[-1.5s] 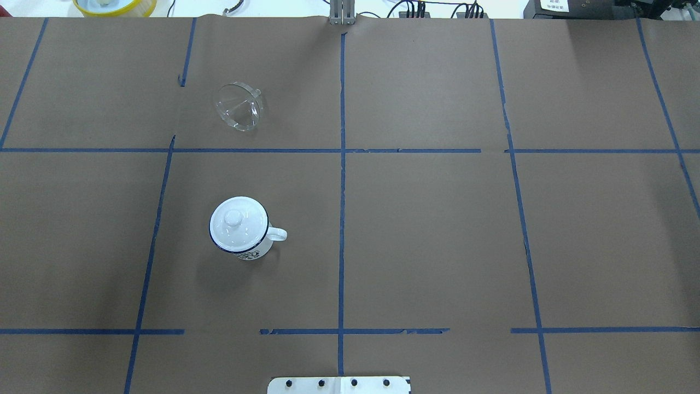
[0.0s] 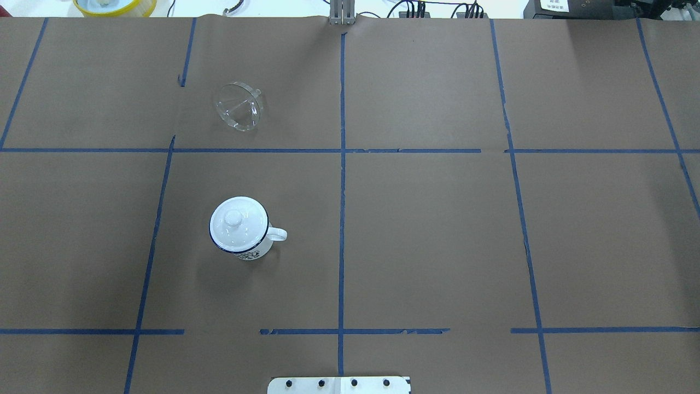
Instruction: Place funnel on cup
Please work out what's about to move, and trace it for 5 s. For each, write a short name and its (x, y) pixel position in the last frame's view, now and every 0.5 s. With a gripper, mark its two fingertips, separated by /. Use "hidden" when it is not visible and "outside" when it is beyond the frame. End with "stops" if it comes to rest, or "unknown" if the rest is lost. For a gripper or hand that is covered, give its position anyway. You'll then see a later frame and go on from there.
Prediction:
white round lid with knob: (238, 224) (238, 224) (238, 224) (238, 224) (238, 224) (238, 224) (239, 224) (237, 222) (208, 202) (170, 226) (154, 263)
robot's left gripper: outside outside outside/(16, 133) (106, 168)/(154, 149) (183, 204)/(230, 184) (205, 224)/(246, 205) (215, 226)/(253, 209) (228, 221)/(245, 213) (194, 203)/(213, 193) (133, 247)/(153, 239) (147, 271)/(164, 263)

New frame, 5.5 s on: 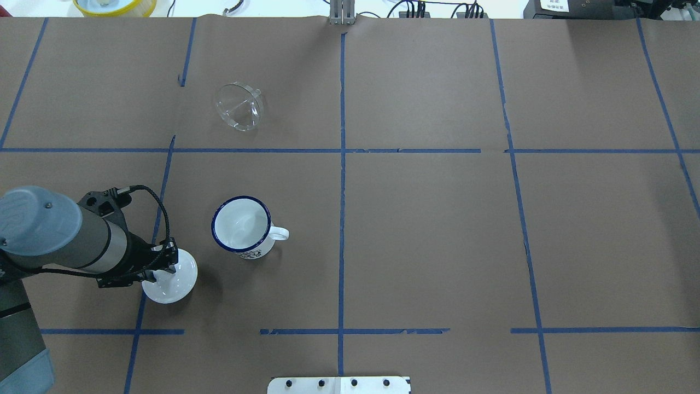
clear plastic funnel: (240, 106) (240, 106) (240, 106) (240, 106) (240, 106) (240, 106) (240, 106) (243, 103) (241, 106) (227, 131) (225, 176)
robot's left gripper: (159, 276)/(176, 268) (140, 281)/(181, 263) (121, 248)/(162, 219) (211, 160)/(231, 122) (222, 137)/(229, 98) (231, 121)/(231, 84) (238, 107)/(239, 75) (248, 80)/(248, 77) (252, 77)/(253, 74) (244, 103)/(246, 100) (243, 162)/(246, 159)

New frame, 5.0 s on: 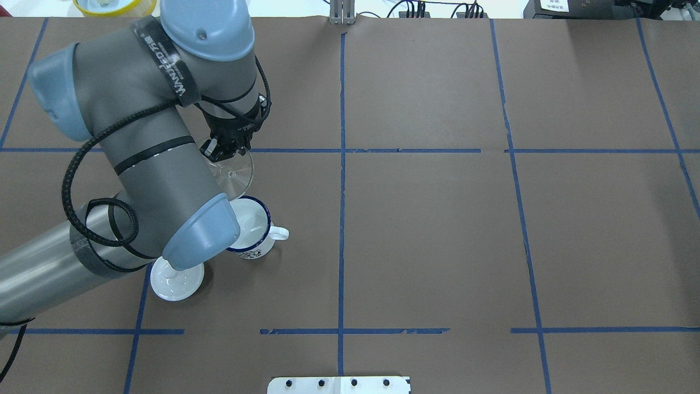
clear plastic funnel: (224, 173) (232, 210) (233, 216) (232, 219) (232, 221) (233, 221) (236, 220) stops
robot's left gripper: (242, 157)/(245, 154) (253, 198)/(256, 196) (255, 201)/(258, 199) (253, 202)/(255, 200) (252, 202)/(255, 201) (253, 203)/(256, 201) (256, 202)/(259, 200) (249, 210)/(271, 198) (206, 197)/(253, 180) (90, 127)/(146, 120) outside

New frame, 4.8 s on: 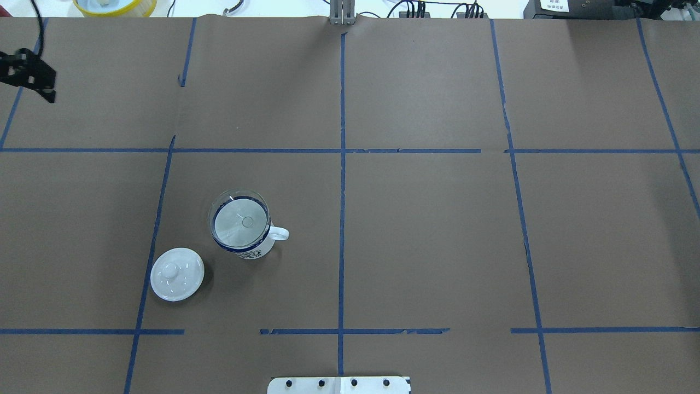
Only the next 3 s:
robot's left gripper: outside/(44, 98) outside outside outside outside stops

